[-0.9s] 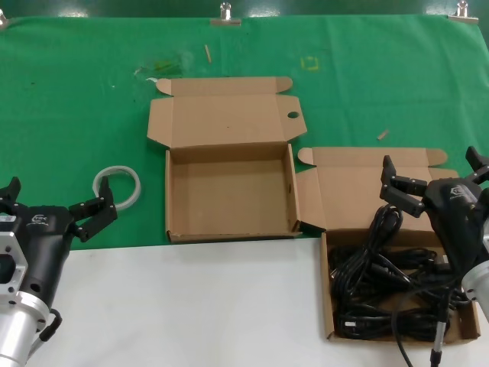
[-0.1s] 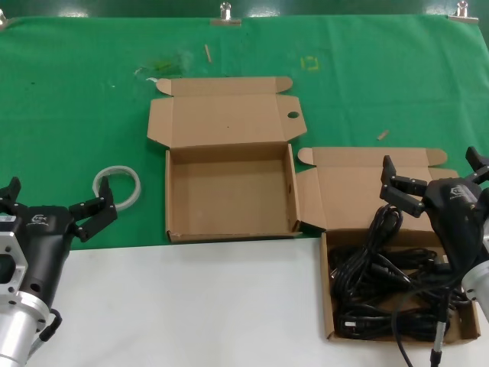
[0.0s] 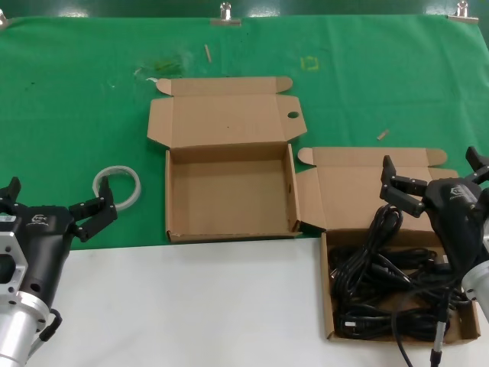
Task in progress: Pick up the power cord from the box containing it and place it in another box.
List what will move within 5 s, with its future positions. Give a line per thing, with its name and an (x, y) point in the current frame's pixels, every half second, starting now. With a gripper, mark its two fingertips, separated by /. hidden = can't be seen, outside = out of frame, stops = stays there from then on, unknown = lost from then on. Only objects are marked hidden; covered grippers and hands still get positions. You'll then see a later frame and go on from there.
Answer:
bundled black power cord: (366, 255) (366, 255) (366, 255) (366, 255) (366, 255) (366, 255) (366, 255) (361, 247) (359, 240) (322, 147) (294, 125)
robot's left gripper: (22, 170)/(109, 174) (22, 170)/(109, 174) (23, 170)/(109, 174) (27, 168)/(106, 172) (40, 164)/(97, 166) (59, 160)/(81, 161) (66, 160)/(75, 160) stops
robot's right gripper: (388, 160)/(467, 151) (388, 160)/(467, 151) (382, 154)/(463, 144) (314, 185)/(395, 171) (346, 251)/(426, 251) (379, 239)/(447, 255) (375, 239)/(421, 254) (361, 228)/(380, 236) (367, 224)/(374, 227) (349, 122)/(357, 125) (289, 102)/(296, 105)

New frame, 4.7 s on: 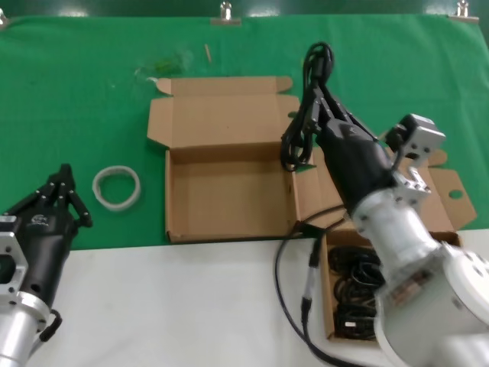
bundled black power cord: (307, 109) (285, 136) (262, 162) (249, 179) (251, 181) stops
robot's left gripper: (68, 160)/(73, 160) (68, 160)/(73, 160) (68, 160)/(73, 160) (68, 160)/(73, 160) (68, 160)/(73, 160) (68, 160)/(73, 160) (65, 160)/(76, 160) (56, 161)/(84, 162) (36, 165)/(100, 168) (25, 169)/(107, 173) (22, 170)/(109, 174)
robot's right gripper: (316, 92)/(324, 95) (274, 122)/(280, 124) (257, 150)/(264, 152) (252, 158)/(260, 160) (245, 108)/(270, 110) (233, 41)/(295, 22) (257, 73)/(337, 51) (291, 100)/(373, 81) (324, 122)/(404, 107) (356, 143)/(436, 131) (384, 161)/(464, 152)

